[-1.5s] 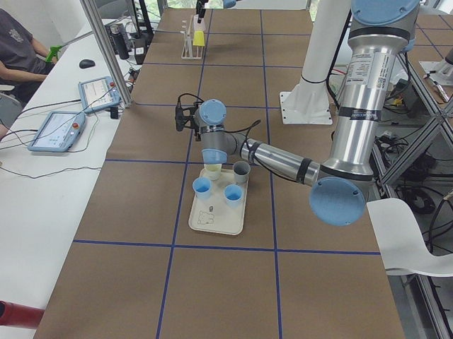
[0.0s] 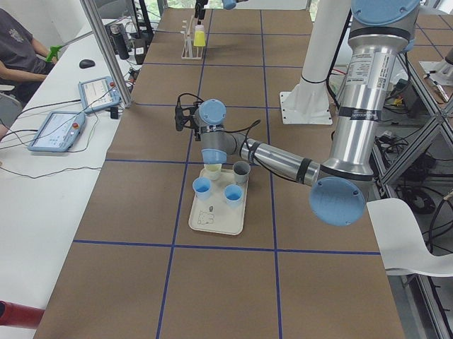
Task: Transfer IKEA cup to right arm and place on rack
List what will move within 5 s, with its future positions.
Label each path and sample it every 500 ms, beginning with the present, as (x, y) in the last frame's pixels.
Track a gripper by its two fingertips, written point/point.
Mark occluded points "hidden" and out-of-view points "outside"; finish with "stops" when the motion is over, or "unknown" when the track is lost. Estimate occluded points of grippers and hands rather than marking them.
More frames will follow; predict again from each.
robot's left gripper: (196, 134)/(195, 113) (192, 152)/(193, 131) (200, 186)/(204, 165) (220, 206)/(223, 185) (229, 214)/(230, 194) (233, 215)/(234, 197) (236, 207)/(236, 202) (233, 188)/(233, 187) (224, 152)/(224, 151) (215, 98)/(215, 98) (226, 66)/(226, 65)
robot's right gripper: (200, 25)/(197, 19) (201, 23)/(198, 17) (203, 23)/(201, 17) (204, 23)/(202, 18) (205, 24)/(202, 18) (205, 24)/(202, 19) (205, 24)/(202, 18) (205, 23)/(202, 18) (206, 23)/(205, 19) (213, 21)/(214, 23) (221, 19)/(223, 26)

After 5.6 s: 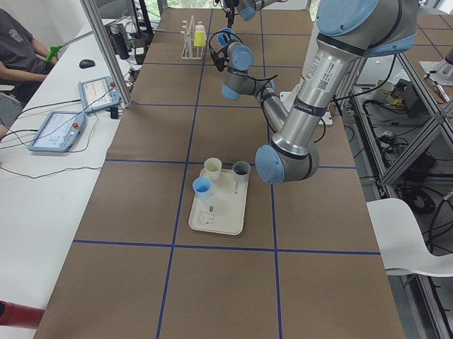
light blue cup: (226, 37) (227, 34) (230, 30) (233, 27) (235, 24) (235, 24) (236, 23) (231, 20) (222, 15) (213, 11) (207, 10)
robot's left gripper: (229, 44)/(229, 43) (232, 38)/(232, 38) (236, 34)/(236, 33) (238, 32)/(238, 31) (240, 31)/(239, 30) (241, 33)/(240, 30) (242, 43)/(233, 28) (226, 67)/(217, 49) (216, 83)/(208, 64) (214, 91)/(207, 72) (213, 92)/(206, 73)
robot's right gripper: (229, 18)/(230, 29) (234, 14)/(236, 30) (233, 13)/(236, 31) (233, 13)/(237, 31) (233, 13)/(237, 31) (234, 16)/(236, 29) (234, 14)/(236, 28) (226, 17)/(226, 28) (212, 14)/(212, 19) (210, 7)/(210, 8) (209, 7)/(208, 4)

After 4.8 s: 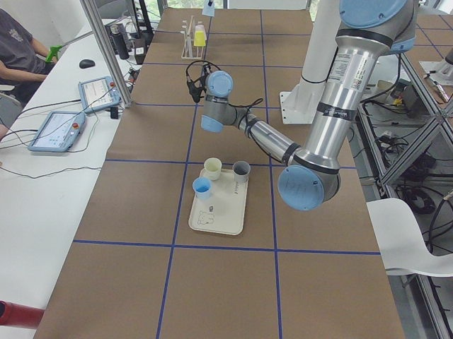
light blue cup: (208, 8) (205, 11) (202, 13) (202, 15) (201, 16) (201, 18) (201, 21) (201, 24) stops
robot's left gripper: (213, 92)/(206, 72) (213, 93)/(206, 74) (213, 96)/(206, 77) (213, 97)/(206, 78) (213, 97)/(206, 77) (214, 97)/(206, 77) (214, 97)/(206, 77) (214, 96)/(206, 77) (213, 103)/(207, 83) (208, 123)/(205, 102) (201, 148)/(201, 128)
robot's right gripper: (210, 6)/(209, 5) (207, 8)/(206, 5) (203, 11)/(202, 7) (202, 13)/(201, 9) (202, 16)/(201, 11) stops

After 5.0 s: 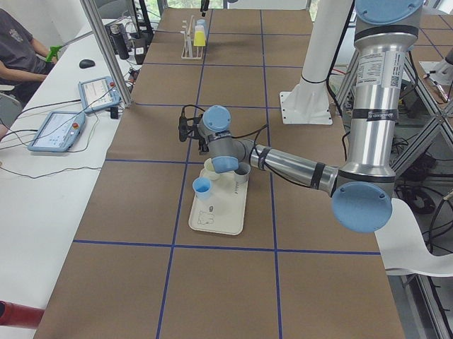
robot's left gripper: (200, 150)/(200, 130) (195, 180)/(197, 160) (194, 194)/(196, 177) (194, 201)/(195, 185) (198, 203)/(199, 188) (200, 201)/(200, 193) (200, 195)/(200, 194) (192, 186)/(192, 186) (187, 151)/(187, 150) (197, 112)/(197, 111) (210, 76)/(210, 75)
robot's right gripper: (204, 17)/(203, 13) (205, 17)/(204, 13) (206, 16)/(204, 12) (206, 16)/(205, 12) (207, 16)/(205, 12) (208, 16)/(206, 12) (208, 16)/(206, 12) (207, 14)/(206, 11) (208, 13)/(209, 13) (212, 16)/(213, 20) (218, 19)/(219, 27)

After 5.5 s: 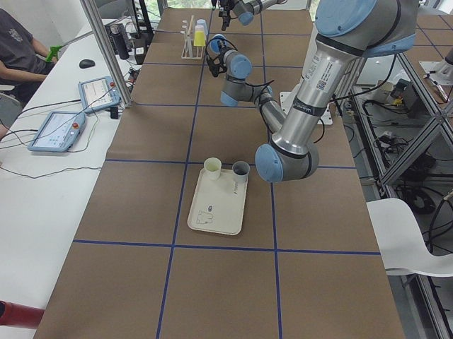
light blue cup: (217, 44) (223, 36) (226, 33) (229, 31) (230, 31) (230, 30) (222, 27) (211, 25) (195, 23) (187, 21) (185, 20)
robot's left gripper: (220, 52)/(220, 51) (226, 44)/(226, 43) (229, 40)/(229, 39) (232, 38)/(232, 38) (234, 38)/(234, 37) (236, 39)/(234, 35) (235, 49)/(226, 35) (218, 73)/(210, 55) (199, 92)/(194, 72) (189, 108)/(184, 87) (188, 111)/(184, 91)
robot's right gripper: (221, 18)/(223, 30) (224, 16)/(226, 31) (226, 16)/(230, 33) (228, 17)/(231, 34) (228, 18)/(231, 34) (229, 21)/(231, 34) (227, 20)/(230, 32) (211, 16)/(212, 27) (194, 18)/(195, 24) (187, 15)/(187, 15) (187, 16)/(186, 13)

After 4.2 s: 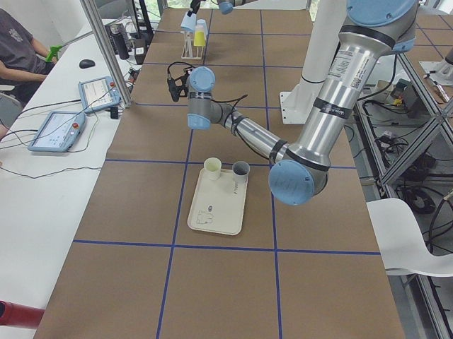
light blue cup: (188, 22) (186, 20) (184, 19) (181, 20) (179, 23) (181, 25) (182, 29) (183, 39) stops
robot's left gripper: (193, 98)/(188, 78) (188, 111)/(184, 90) (188, 111)/(184, 91) (188, 112)/(184, 91) (188, 113)/(184, 93) (188, 113)/(184, 92) (188, 113)/(184, 92) (188, 113)/(184, 93) (189, 119)/(186, 98) (198, 150)/(198, 129) (215, 178)/(215, 158)
robot's right gripper: (190, 17)/(191, 21) (187, 14)/(186, 14) (185, 16)/(184, 13) (182, 18)/(182, 14) (179, 21)/(179, 17) (179, 24)/(180, 20) (181, 28)/(182, 24) (183, 31)/(183, 26) (182, 32)/(183, 26) (180, 27)/(181, 22) (188, 23)/(188, 18)

